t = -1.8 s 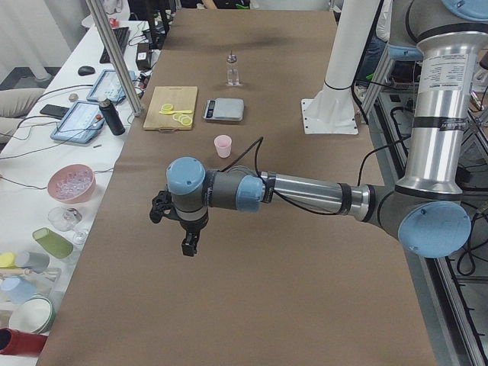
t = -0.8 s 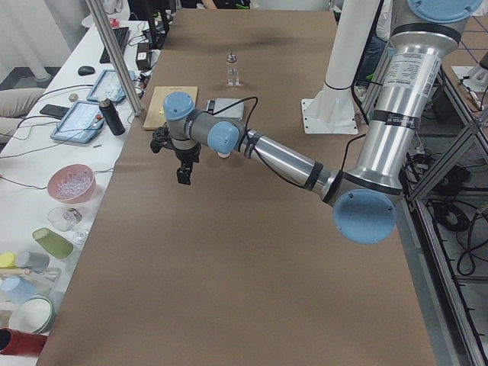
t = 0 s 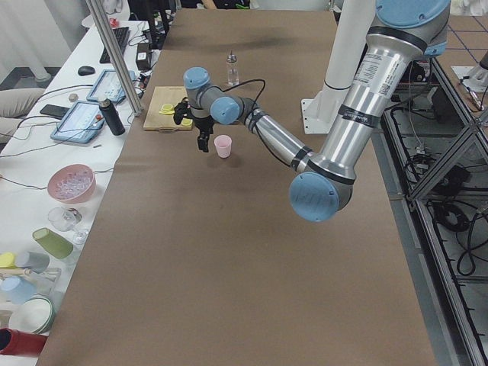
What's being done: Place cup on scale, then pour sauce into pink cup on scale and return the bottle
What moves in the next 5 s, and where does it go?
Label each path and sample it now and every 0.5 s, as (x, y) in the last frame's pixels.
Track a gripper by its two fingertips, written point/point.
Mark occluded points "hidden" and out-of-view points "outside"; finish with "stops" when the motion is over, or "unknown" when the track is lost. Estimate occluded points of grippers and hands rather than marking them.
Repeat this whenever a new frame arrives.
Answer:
pink plastic cup: (223, 146) (223, 146) (223, 146) (223, 146) (223, 146) (223, 146) (222, 142) (220, 133) (218, 125) (219, 106) (223, 97)
robot's left gripper: (212, 149)/(215, 133) (217, 149)/(220, 135) (217, 150)/(219, 138) (218, 152)/(219, 141) (221, 152)/(223, 141) (222, 152)/(224, 143) (223, 150)/(224, 146) (223, 147)/(223, 146) (219, 130)/(219, 130) (220, 108)/(219, 108) (226, 98)/(225, 98)

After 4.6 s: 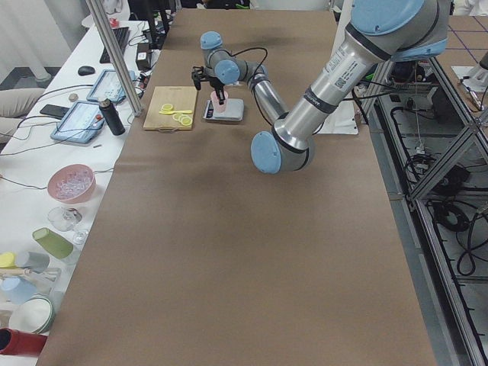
pink plastic cup: (219, 101) (224, 95) (226, 95) (228, 96) (229, 97) (230, 98) (230, 98) (230, 98) hidden hidden hidden
robot's left gripper: (222, 105)/(221, 104) (227, 98)/(227, 97) (232, 99)/(232, 98) (232, 98)/(232, 98) (232, 100)/(231, 100) (232, 101)/(232, 101) (229, 105)/(227, 96) (221, 109)/(219, 95) (213, 121)/(213, 106) (208, 132)/(209, 116) (205, 134)/(207, 118)
robot's right gripper: (228, 9)/(228, 3) (228, 8)/(227, 2) (225, 8)/(224, 2) (225, 12)/(222, 6) (225, 13)/(221, 7) (227, 17)/(221, 11) (228, 22)/(220, 16) (230, 21)/(221, 16) (232, 23)/(222, 19) (233, 28)/(223, 24) (231, 36)/(221, 31)

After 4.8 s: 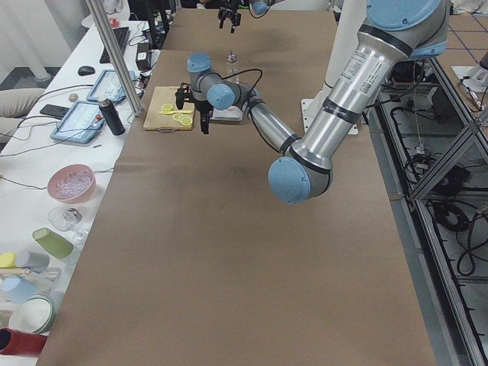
robot's left gripper: (206, 134)/(207, 118) (205, 135)/(206, 119) (202, 144)/(205, 128) (200, 149)/(203, 132) stops
robot's right gripper: (232, 32)/(221, 28) (232, 41)/(222, 37) (234, 52)/(224, 49) (235, 58)/(225, 54) (238, 61)/(228, 56) (241, 63)/(230, 57) (245, 67)/(234, 60) (246, 69)/(236, 63) (244, 68)/(234, 61) (245, 71)/(236, 64) (244, 72)/(235, 64)

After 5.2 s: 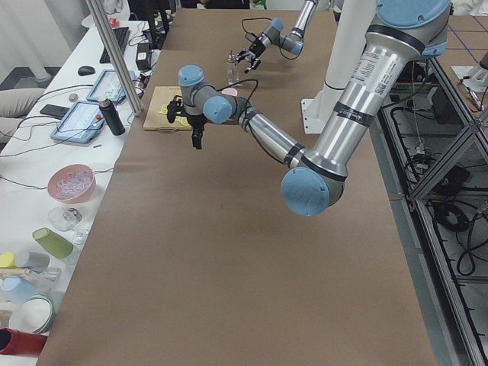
clear glass sauce bottle with metal spout: (233, 70) (233, 70) (233, 70) (233, 70) (232, 70) (232, 70) (232, 69) (230, 67) (229, 64) (227, 62) (226, 59)
robot's left gripper: (199, 149)/(202, 132) (199, 149)/(202, 132) (199, 149)/(202, 133) (199, 150)/(202, 133) (199, 150)/(202, 133) (199, 150)/(202, 133) (199, 150)/(202, 133) (199, 150)/(202, 133) (199, 150)/(202, 133) (197, 153)/(201, 136) (191, 169)/(199, 151)
robot's right gripper: (244, 72)/(235, 64) (241, 75)/(233, 67) (240, 76)/(231, 68) (237, 75)/(229, 67) (235, 78)/(227, 70) (234, 80)/(226, 72) (232, 77)/(225, 71) (230, 75)/(224, 70) (228, 72)/(223, 67) (225, 68)/(219, 61) (225, 62)/(218, 53)

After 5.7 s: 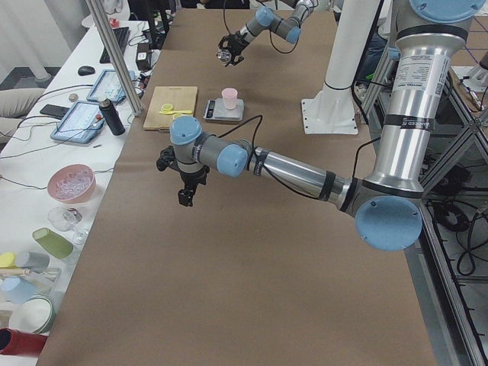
clear glass sauce bottle with metal spout: (224, 55) (224, 57) (224, 60) (223, 62) (223, 63) (223, 64) (223, 64) (223, 65) (224, 64) stops
robot's left gripper: (190, 204)/(202, 184) (192, 217)/(206, 196) (197, 225)/(211, 204) (198, 227)/(212, 206) (198, 229)/(212, 207) (198, 229)/(212, 208) (198, 229)/(212, 208) (198, 230)/(212, 208) (197, 230)/(211, 208) (195, 228)/(209, 206) (197, 237)/(210, 215)

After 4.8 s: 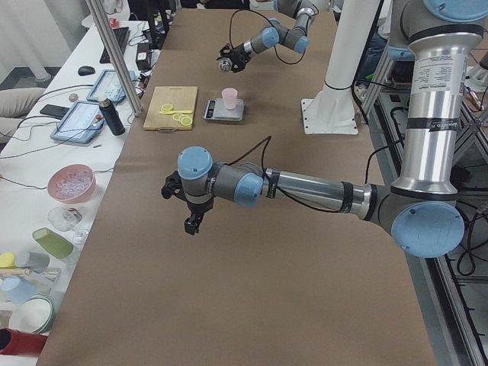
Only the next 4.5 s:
robot's left gripper: (196, 231)/(209, 209) (198, 244)/(212, 221) (199, 246)/(212, 223) (201, 251)/(213, 227) (200, 249)/(211, 225) stops
robot's right gripper: (224, 69)/(217, 59) (223, 65)/(217, 54) (222, 62)/(217, 52) (223, 61)/(219, 53) (222, 68)/(219, 61) (223, 68)/(220, 62) (226, 69)/(222, 63) (229, 71)/(225, 65) stops

